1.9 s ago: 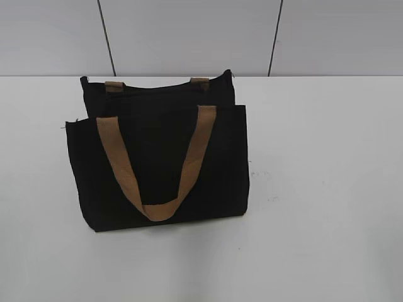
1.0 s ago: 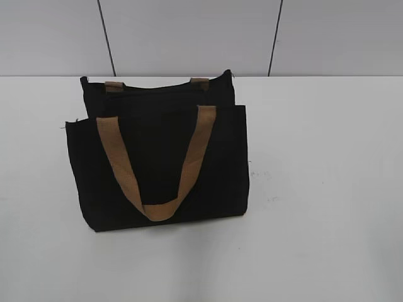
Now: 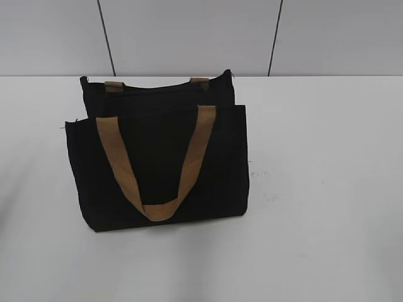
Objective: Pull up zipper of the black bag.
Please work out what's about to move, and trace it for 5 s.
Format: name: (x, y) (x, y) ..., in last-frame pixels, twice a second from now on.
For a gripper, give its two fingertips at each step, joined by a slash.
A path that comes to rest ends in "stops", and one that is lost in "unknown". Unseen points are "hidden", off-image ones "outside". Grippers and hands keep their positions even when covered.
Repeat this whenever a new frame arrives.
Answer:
robot's left gripper: outside (16, 134)/(29, 136) (70, 178)/(81, 183) (84, 154)/(102, 167) (98, 151)/(110, 163) (105, 160)/(110, 166) (94, 151)/(94, 152) (60, 92)/(60, 93) (36, 58)/(37, 59) (41, 59)/(42, 59) (42, 36)/(43, 36)

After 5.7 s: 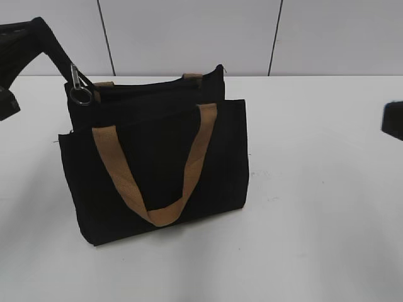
black bag with brown handles: (155, 157) (155, 157) (154, 158) (154, 158) (154, 158) (154, 158) (154, 158) (154, 158) (153, 155) (151, 148) (151, 158)
robot's left gripper: (41, 32)/(42, 32) (41, 31)/(42, 32) (41, 34)/(42, 34) (41, 34)/(42, 35) (41, 34)/(42, 35) (41, 34)/(42, 35) (41, 34)/(41, 35) (41, 34)/(41, 35) (41, 36)/(41, 36) (36, 45)/(37, 45) (38, 42)/(38, 42)
robot's right gripper: (375, 124)/(402, 91) (226, 84)/(246, 59) (101, 100)/(119, 74) (75, 106)/(94, 80) (77, 109)/(95, 85) (81, 104)/(93, 88) (86, 96)/(97, 84) (86, 99)/(96, 88) (90, 92)/(90, 92) (87, 72)/(87, 72) (95, 93)/(95, 93)

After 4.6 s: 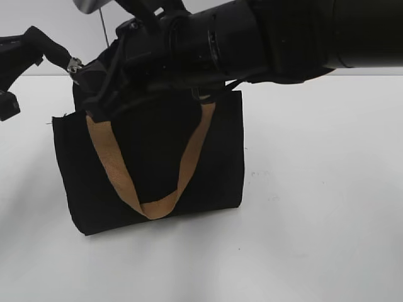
black bag with brown handles: (150, 147) (151, 158) (149, 159) (149, 159) (149, 158) (149, 158) (152, 154) (155, 150) (158, 145) (159, 142) (156, 141)
robot's left gripper: (36, 45)/(37, 46) (38, 42)/(38, 42) (38, 42)/(39, 43) (38, 43)/(39, 43) (38, 43)/(39, 43) (38, 44)/(39, 44) (39, 38)/(39, 38) (39, 37)/(39, 38) (32, 29)/(33, 30) (28, 30)/(29, 30) (17, 34)/(17, 34)
robot's right gripper: (87, 71)/(87, 71) (95, 93)/(95, 93) (92, 98)/(92, 98) (91, 105)/(93, 104) (90, 97)/(90, 97) (94, 73)/(94, 73) (108, 69)/(108, 69) (133, 82)/(133, 82) (147, 86)/(147, 86) (159, 83)/(159, 83) (174, 80)/(174, 80)

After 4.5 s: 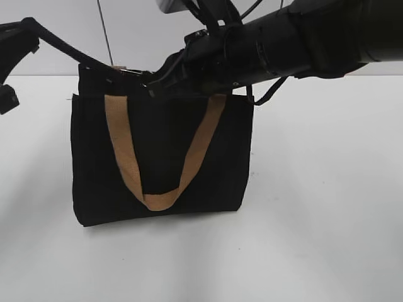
black bag with brown handles: (159, 142) (156, 141) (156, 140) (159, 140) (161, 140) (159, 147) (156, 155) (155, 157) stops
robot's left gripper: (28, 30)/(29, 31) (17, 34)/(18, 34) (19, 40)/(19, 40) (19, 40)/(20, 40) (19, 39)/(20, 40) (31, 54)/(31, 54) (23, 59)/(34, 67) outside/(4, 79) outside outside outside
robot's right gripper: (159, 83)/(159, 83) (173, 80)/(173, 80) (191, 66)/(191, 66) (221, 71)/(221, 71) (230, 72)/(230, 72) (224, 77)/(237, 74) (232, 49)/(258, 37) (239, 47)/(265, 31) (242, 43)/(267, 27) (289, 49)/(321, 39) outside

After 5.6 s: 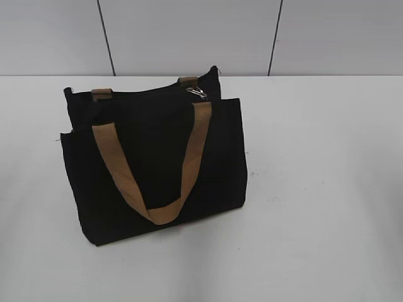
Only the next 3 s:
robot's right gripper: outside/(232, 32) outside stops

